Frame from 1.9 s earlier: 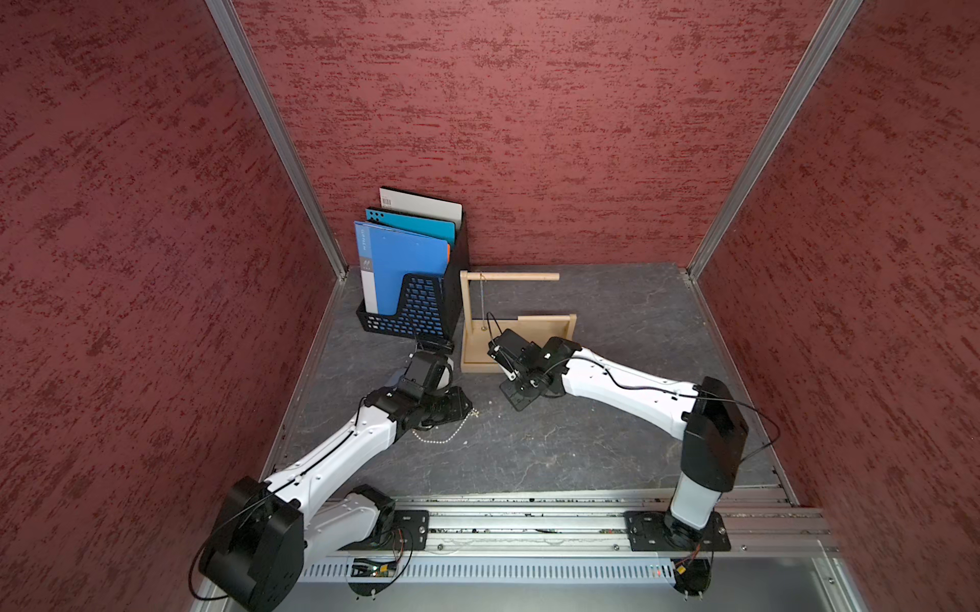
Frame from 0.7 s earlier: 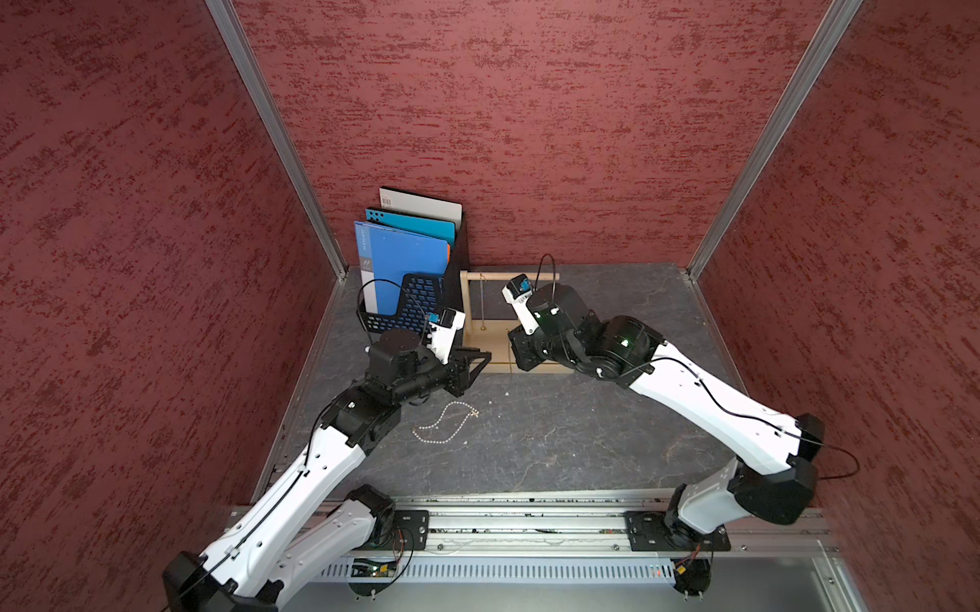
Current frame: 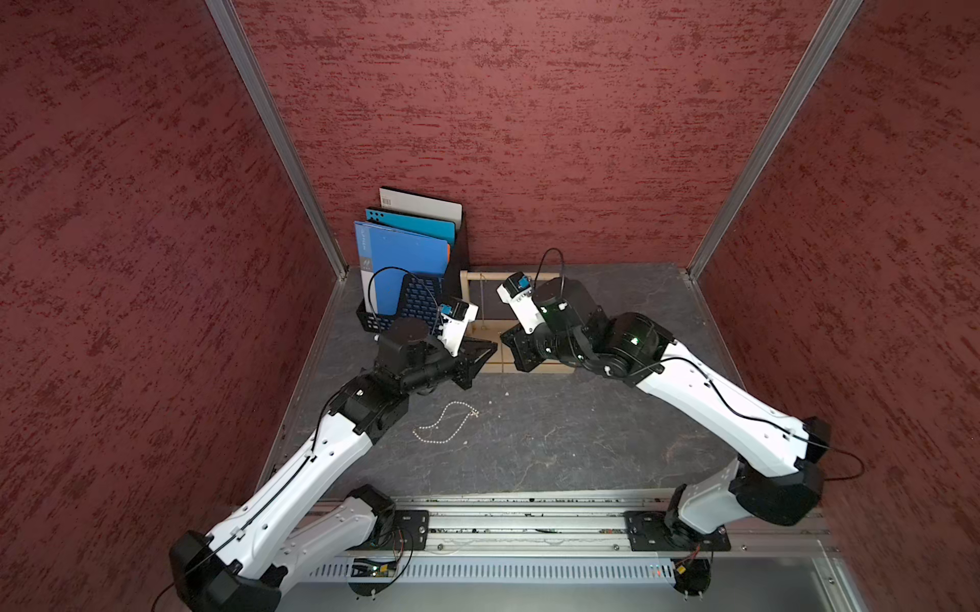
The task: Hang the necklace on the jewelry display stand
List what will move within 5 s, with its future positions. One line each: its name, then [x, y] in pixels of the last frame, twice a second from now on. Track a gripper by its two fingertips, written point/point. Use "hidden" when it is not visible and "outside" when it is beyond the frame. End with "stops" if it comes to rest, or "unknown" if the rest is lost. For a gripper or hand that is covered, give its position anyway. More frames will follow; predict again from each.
thin chain necklace: [502, 364] [501, 363] [500, 363] [499, 363] [499, 372] [496, 405] stops
robot's left gripper: [492, 344]/[496, 347] [494, 340]/[500, 345] [489, 341]/[497, 347] [489, 341]/[497, 347] [495, 341]/[502, 346] [462, 369]/[470, 371] [451, 396]/[459, 396] [446, 403]/[454, 403] [449, 398]/[456, 398] stops
robot's right gripper: [503, 338]/[503, 338] [501, 340]/[501, 340] [501, 341]/[502, 341] [499, 343]/[500, 343] [501, 344]/[501, 344] [517, 394]/[526, 393] [491, 411]/[502, 408] [492, 420]/[497, 418] [519, 428]/[520, 428] [531, 403]/[532, 403] [497, 412]/[508, 409]

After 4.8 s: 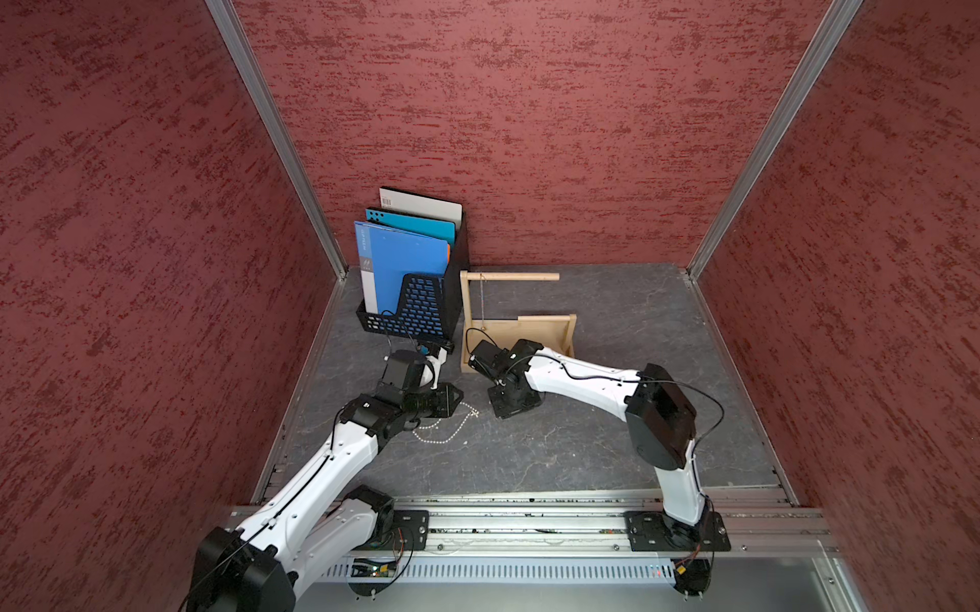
thin chain necklace: [496, 405] [496, 405] [496, 405] [496, 405] [498, 401] [503, 388] [514, 357] [518, 337] stops
robot's left gripper: [455, 395]/[463, 395] [454, 396]/[462, 396] [455, 397]/[463, 397] [455, 397]/[463, 397] [455, 397]/[463, 397] [458, 396]/[467, 396] [473, 358]/[481, 360] [503, 328]/[510, 334] [514, 319]/[522, 324] stops
robot's right gripper: [505, 412]/[517, 408] [502, 406]/[513, 404] [509, 406]/[517, 405] [515, 405]/[517, 405] [513, 398]/[514, 398] [513, 371]/[513, 371] [518, 341]/[519, 341] [525, 309]/[525, 309] stops

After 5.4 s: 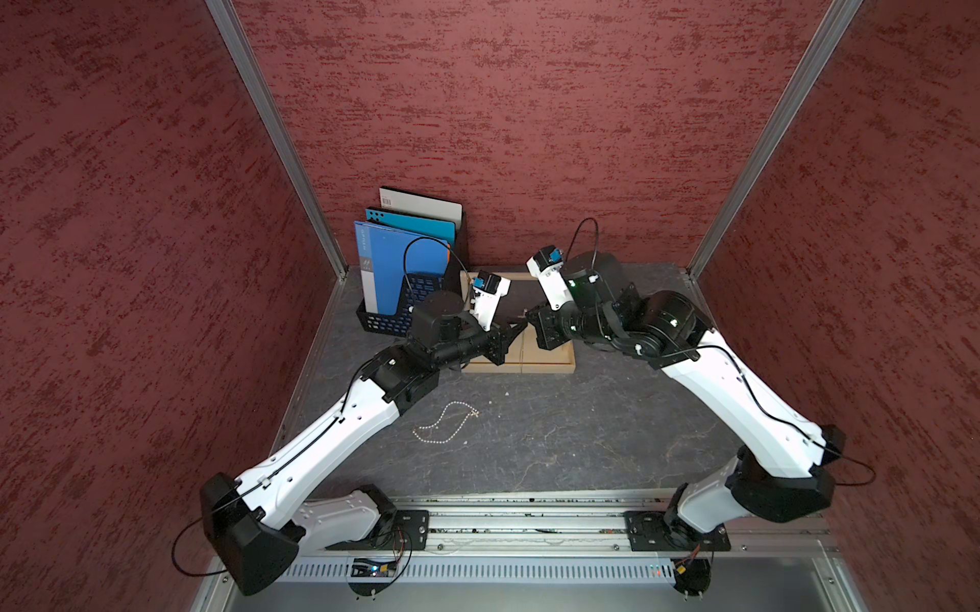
thin chain necklace: [522, 338] [524, 339] [524, 339] [522, 343] [518, 352] [519, 353] [519, 353] [519, 352] [518, 352] [533, 337] [544, 322]
robot's right gripper: [528, 316]/[529, 316] [534, 315]/[534, 315] [533, 315]/[534, 315] [533, 339]/[551, 331] [524, 340]/[537, 333] [530, 347]/[542, 340] [519, 353]/[531, 347] [511, 351]/[521, 346] [518, 344]/[519, 344] [545, 320]/[546, 320] [557, 294]/[557, 294]

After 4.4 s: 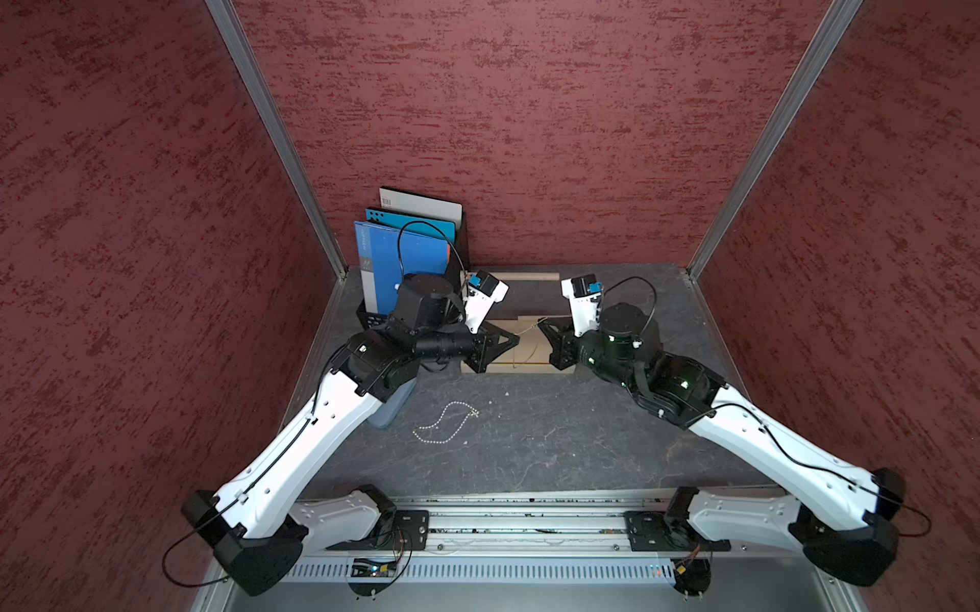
thin chain necklace: [530, 341] [541, 326] [554, 308] [566, 294] [568, 282] [545, 277] [514, 287] [502, 290] stops
robot's left gripper: [517, 340]/[517, 340] [533, 325]/[533, 325] [549, 304]/[549, 304] [568, 288]/[568, 288] [571, 278]/[571, 278] [544, 271]/[544, 271] [512, 281]/[512, 281] [495, 285]/[495, 285] [502, 288]/[502, 288] stops
robot's right gripper: [539, 323]/[540, 323] [557, 301]/[558, 301] [567, 278]/[568, 278] [579, 273]/[579, 273] [575, 254]/[576, 254] [548, 244]/[548, 244] [517, 253]/[518, 253] [500, 258]/[501, 258] [502, 262]/[503, 262] stops

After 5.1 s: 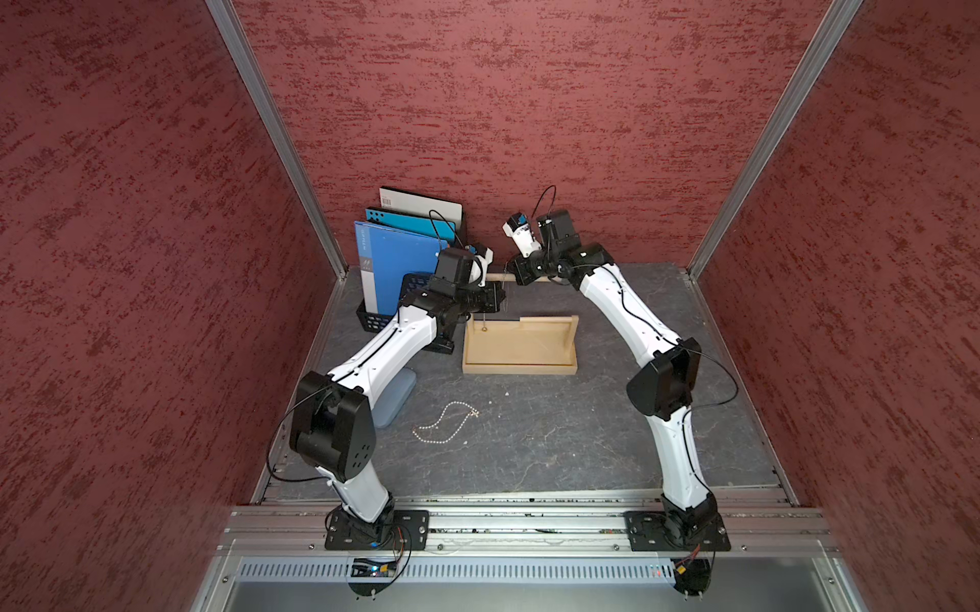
robot's left gripper: [505, 295]/[505, 295] [506, 305]/[507, 305] [503, 302]/[509, 302] [498, 286]/[505, 286] [473, 282]/[482, 283] [443, 340]/[454, 340] [419, 404]/[431, 400] [421, 421]/[435, 416] [457, 424]/[472, 423] [458, 415]/[471, 416] [453, 416]/[463, 416]
robot's right gripper: [510, 265]/[511, 264] [513, 265]/[517, 263] [517, 254]/[521, 252] [528, 253]/[535, 251] [528, 282]/[535, 280] [520, 315]/[528, 312] [494, 363]/[501, 359] [473, 412]/[482, 408] [509, 400]/[521, 398] stops

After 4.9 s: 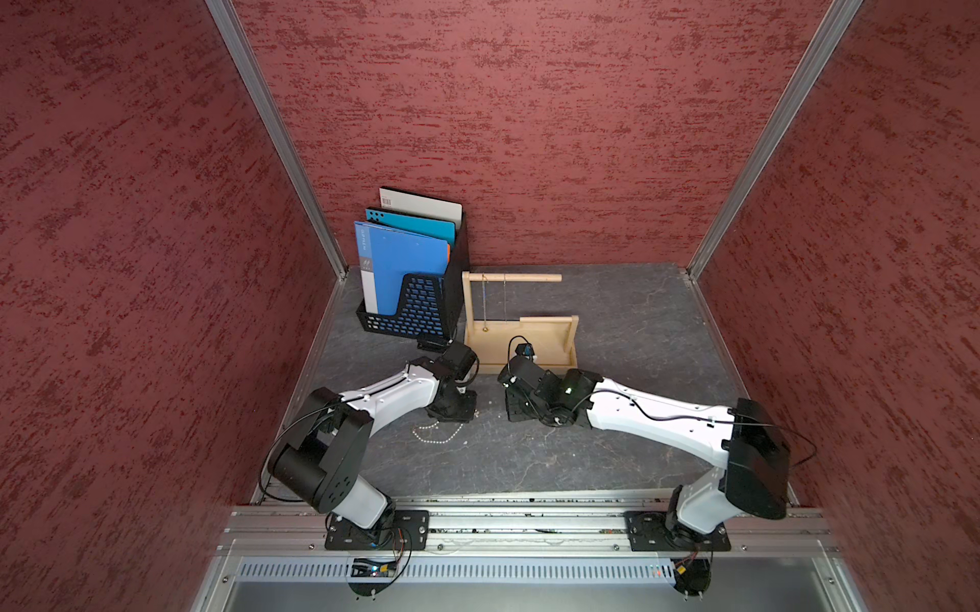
white pearl necklace: [446, 424] [446, 424] [446, 424] [448, 424] [449, 424] [451, 411] [446, 382] [472, 379] [481, 377] [488, 371] [493, 369]
robot's left gripper: [459, 417]/[469, 418] [416, 429]/[429, 421] [412, 445]/[421, 436] [417, 441]/[423, 435] [420, 438]/[421, 438] [422, 401]/[422, 401] [443, 363]/[444, 363] [467, 352]/[468, 352] [484, 344]/[485, 345] stops
robot's right gripper: [510, 402]/[521, 400] [487, 397]/[497, 394] [489, 405]/[500, 402] [490, 406]/[500, 402] [490, 405]/[501, 401] [502, 388]/[514, 385] [492, 375]/[509, 369] [488, 377]/[504, 371] [481, 369]/[496, 362] [487, 360]/[490, 358] [489, 356]/[490, 356]

